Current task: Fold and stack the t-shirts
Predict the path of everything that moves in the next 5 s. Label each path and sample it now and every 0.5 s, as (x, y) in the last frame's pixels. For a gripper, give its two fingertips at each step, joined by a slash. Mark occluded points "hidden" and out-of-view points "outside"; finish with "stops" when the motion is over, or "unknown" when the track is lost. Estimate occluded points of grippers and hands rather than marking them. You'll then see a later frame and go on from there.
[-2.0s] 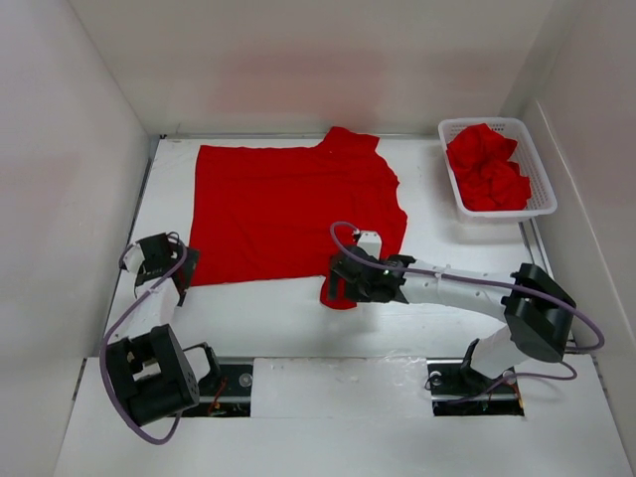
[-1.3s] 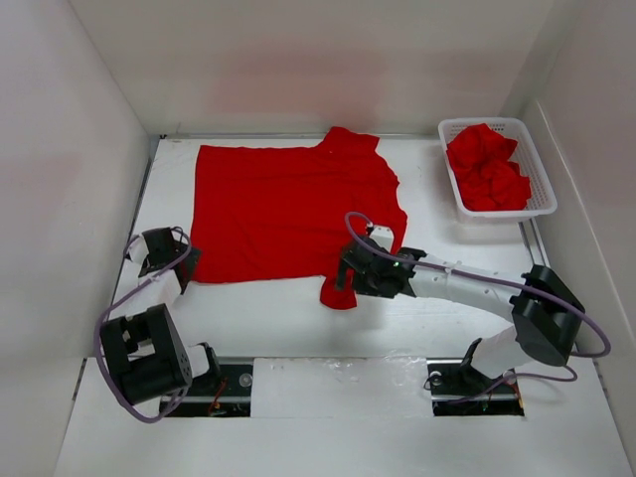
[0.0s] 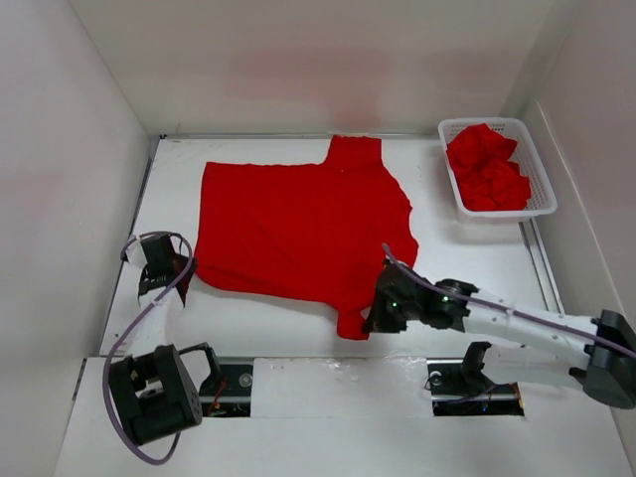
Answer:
red t-shirt: (309, 235) (312, 240) (312, 224) stops
robot's left gripper: (188, 265)/(188, 264) (188, 268)/(189, 267) (184, 245)/(184, 244) (200, 219)/(200, 218) (196, 222)/(197, 221) (186, 242)/(187, 241) (196, 232)/(196, 231) (193, 219)/(210, 192) (191, 206)/(214, 180) (229, 234)/(256, 216) (228, 235)/(255, 216)
robot's right gripper: (363, 329)/(363, 329) (371, 331)/(371, 331) (378, 278)/(378, 278) (379, 258)/(379, 258) (385, 247)/(385, 247) (384, 284)/(384, 284) (391, 259)/(391, 259) (375, 226)/(395, 236) (370, 227)/(400, 234) (346, 231)/(370, 222) (354, 235)/(362, 231)

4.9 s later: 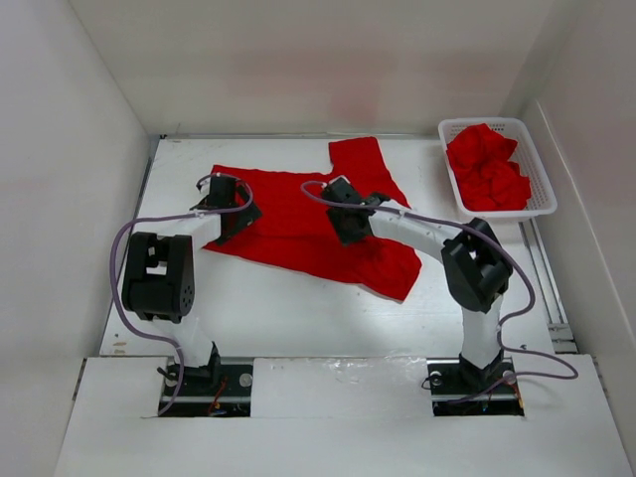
robot's right gripper: (349, 238)/(362, 231) (373, 225)/(373, 225) (383, 232)/(383, 232) (366, 204)/(378, 218) (383, 203)/(402, 213) (361, 242)/(376, 245) (364, 233)/(365, 233) (358, 226)/(358, 226) (378, 217)/(386, 220) (372, 225)/(373, 225) (383, 226)/(383, 226)

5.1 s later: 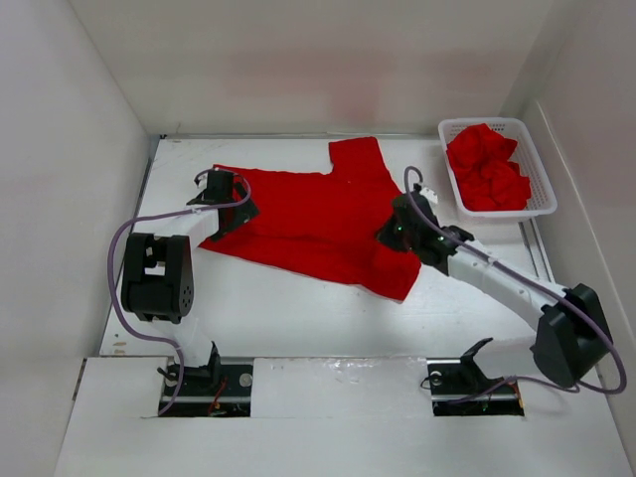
robot's left gripper: (225, 233)/(252, 216) (225, 225)/(253, 208) (225, 224)/(253, 207) (226, 225)/(253, 208) (226, 226)/(253, 209) (225, 227)/(253, 210) (224, 227)/(252, 210) (223, 221)/(250, 204) (221, 212)/(249, 195) (213, 228)/(240, 207) (208, 227)/(223, 214)
robot's right gripper: (377, 233)/(377, 233) (330, 206)/(341, 211) (351, 199)/(363, 205) (360, 222)/(372, 223) (369, 228)/(369, 228) (377, 218)/(377, 218) (396, 217)/(396, 217) (417, 225)/(417, 225) (399, 214)/(428, 226) (349, 240)/(381, 244) (365, 249)/(394, 257)

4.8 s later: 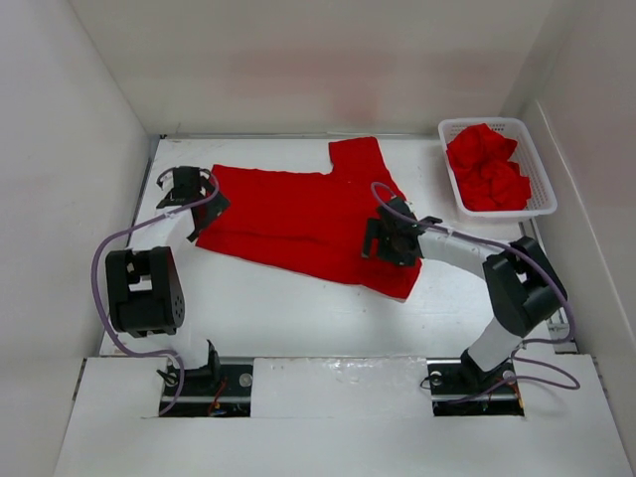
red t-shirt: (315, 221) (314, 217) (314, 216) (314, 216) (314, 216) (314, 215) (315, 215) (315, 215) (320, 242) (323, 260) (323, 260)
robot's left gripper: (201, 230)/(223, 208) (212, 226)/(220, 219) (213, 230)/(219, 225) (217, 228)/(218, 227) (212, 207)/(213, 206) (211, 194)/(212, 193) (186, 202)/(210, 180) (225, 231)/(252, 213) (227, 261)/(252, 241) (219, 272)/(243, 247) (188, 216)/(209, 189)
robot's right gripper: (364, 256)/(394, 262) (364, 244)/(393, 252) (366, 241)/(394, 250) (366, 241)/(394, 251) (366, 241)/(394, 251) (367, 241)/(395, 251) (370, 239)/(399, 249) (364, 239)/(393, 248) (368, 273)/(397, 285) (377, 298)/(408, 316) (378, 158)/(404, 178)

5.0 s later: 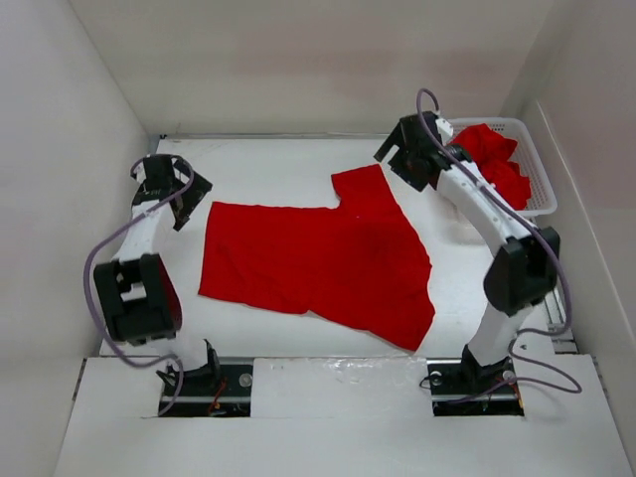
red t-shirt: (323, 260) (323, 260) (323, 260) (323, 260) (323, 260) (322, 263) (321, 267) (321, 268) (321, 268) (320, 271) (319, 279)
robot's left gripper: (188, 216)/(209, 189) (183, 208)/(206, 188) (193, 213)/(215, 198) (204, 207)/(216, 200) (214, 199)/(215, 199) (215, 197)/(216, 197) (210, 196)/(215, 193) (211, 205)/(220, 200) (214, 204)/(215, 204) (209, 204)/(210, 204) (205, 215)/(206, 215)
robot's right gripper: (378, 158)/(404, 178) (368, 149)/(392, 163) (369, 157)/(389, 165) (367, 166)/(385, 172) (371, 174)/(371, 174) (385, 172)/(385, 172) (383, 195)/(383, 195) (382, 197)/(382, 197) (383, 197)/(383, 197) (394, 201)/(394, 201) (397, 242)/(397, 242)

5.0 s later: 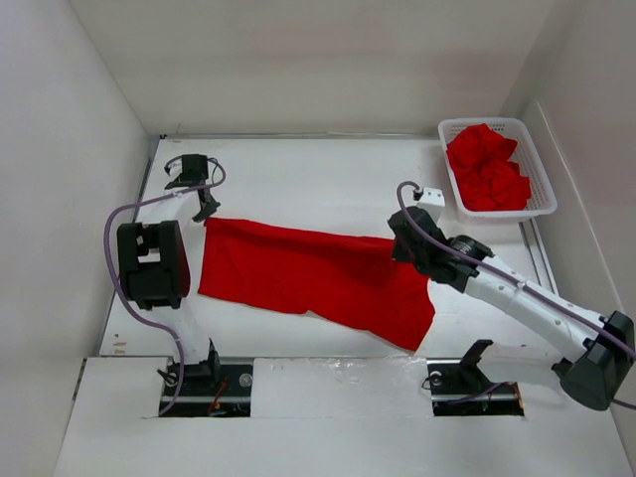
robot's left gripper: (205, 216)/(205, 215) (200, 219)/(201, 218) (197, 224)/(200, 223) (180, 236)/(205, 212) (208, 217)/(237, 197) (240, 237)/(270, 223) (236, 244)/(266, 228) (232, 242)/(262, 226) (231, 244)/(262, 228) (259, 251)/(290, 241) (262, 266)/(293, 255)
robot's right gripper: (397, 243)/(397, 243) (382, 270)/(382, 270) (371, 291)/(371, 291) (354, 309)/(381, 307) (346, 275)/(377, 276) (344, 278)/(356, 277) (342, 284)/(342, 284) (324, 296)/(324, 296) (305, 297)/(335, 285) (365, 278)/(394, 285) (363, 239)/(389, 252)

